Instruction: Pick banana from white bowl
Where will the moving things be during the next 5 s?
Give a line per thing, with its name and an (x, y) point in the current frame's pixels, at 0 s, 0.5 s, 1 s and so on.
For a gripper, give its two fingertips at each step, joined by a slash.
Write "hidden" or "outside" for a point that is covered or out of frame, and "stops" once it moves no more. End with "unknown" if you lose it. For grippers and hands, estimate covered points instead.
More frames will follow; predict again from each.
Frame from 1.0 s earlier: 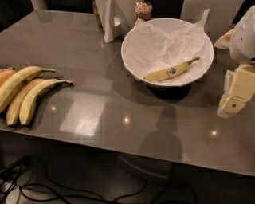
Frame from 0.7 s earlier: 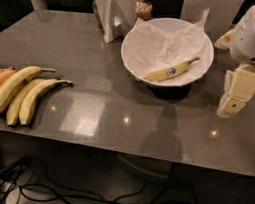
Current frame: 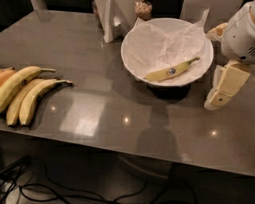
robot gripper with beige fingers: (208, 107)/(207, 36) (188, 86)/(187, 20) (171, 64)/(169, 11) (164, 60)/(161, 25) (157, 56)/(153, 39) (162, 65)/(157, 46) (169, 71)/(163, 52) (171, 75)/(167, 56) (174, 76)/(169, 59) (173, 78)/(169, 65) (174, 76)/(171, 66)

